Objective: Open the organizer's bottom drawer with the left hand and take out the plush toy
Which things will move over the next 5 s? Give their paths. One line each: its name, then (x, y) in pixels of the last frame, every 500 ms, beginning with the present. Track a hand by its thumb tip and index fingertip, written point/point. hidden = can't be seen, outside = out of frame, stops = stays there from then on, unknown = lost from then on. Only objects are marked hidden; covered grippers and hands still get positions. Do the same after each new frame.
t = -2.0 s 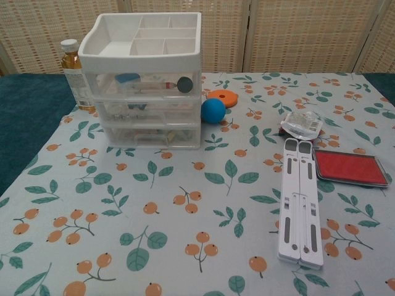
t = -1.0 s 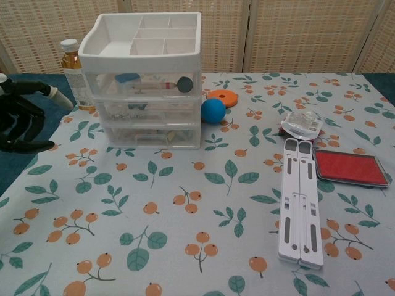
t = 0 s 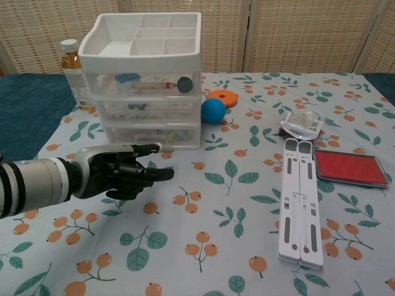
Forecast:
clear plastic drawer: (152, 131) (152, 131) (152, 131) (152, 131) (152, 131) (152, 131) (152, 131) (152, 131) (152, 131) (154, 133) (154, 139)
left robot hand: (173, 173)/(173, 150) (177, 148)/(159, 141) (177, 142)/(155, 141) (177, 135)/(154, 141) (173, 129)/(153, 140) (166, 125)/(150, 138) (164, 125)/(150, 138) (164, 125)/(150, 138) (164, 125)/(150, 138) (164, 128)/(151, 141) (163, 135)/(150, 148)

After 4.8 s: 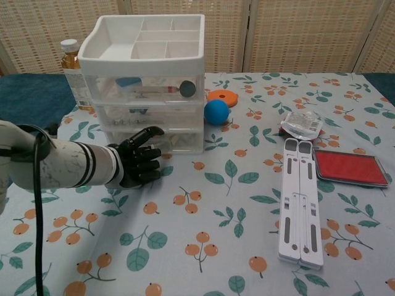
clear plastic drawer: (154, 136) (155, 142) (155, 144) (155, 144) (155, 144) (155, 144) (155, 144) (155, 144) (155, 144) (156, 144) (155, 148)
small gold trinket: (177, 140) (177, 147) (177, 150) (177, 150) (177, 150) (177, 150) (177, 150) (177, 150) (177, 150) (177, 150) (177, 155)
left robot hand: (163, 133)/(151, 145) (162, 139)/(150, 152) (162, 143)/(149, 156) (166, 145)/(150, 154) (152, 148)/(153, 138) (128, 159)/(139, 133) (116, 170)/(126, 136) (116, 171)/(125, 136) (117, 171)/(125, 137) (122, 171)/(129, 139) (123, 172)/(127, 145)

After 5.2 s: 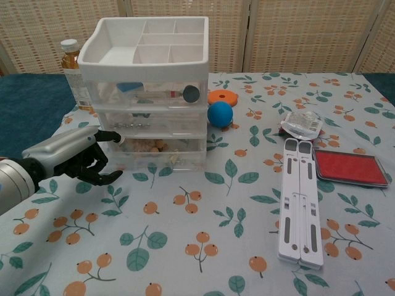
clear plastic drawer: (154, 151) (152, 160) (150, 170) (149, 174) stops
fluffy beige plush toy: (144, 142) (141, 153) (138, 163) (137, 167) (136, 167) (136, 167) (136, 167) (136, 167) (136, 167) (136, 168) (135, 170)
small gold trinket: (176, 159) (173, 171) (171, 184) (171, 188) stops
left robot hand: (122, 172)/(125, 149) (116, 179)/(122, 163) (110, 192)/(116, 177) (107, 196)/(115, 181) (105, 180)/(121, 158) (126, 159)/(145, 138) (134, 166)/(158, 143) (131, 178)/(160, 152) (127, 180)/(156, 156) (128, 181)/(152, 158) (126, 182)/(149, 163)

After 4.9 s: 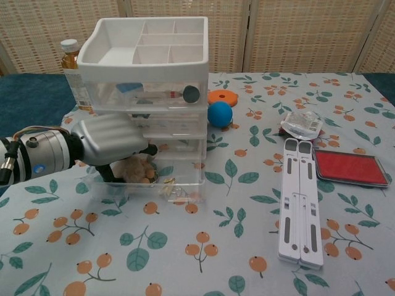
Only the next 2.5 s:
fluffy beige plush toy: (135, 170) (136, 171) (139, 170) (112, 156) (76, 148) (46, 150)
left robot hand: (125, 181)/(149, 162) (128, 183)/(148, 164) (131, 181)/(147, 162) (106, 169)/(118, 143) (72, 162)/(80, 133) (43, 163)/(49, 136)

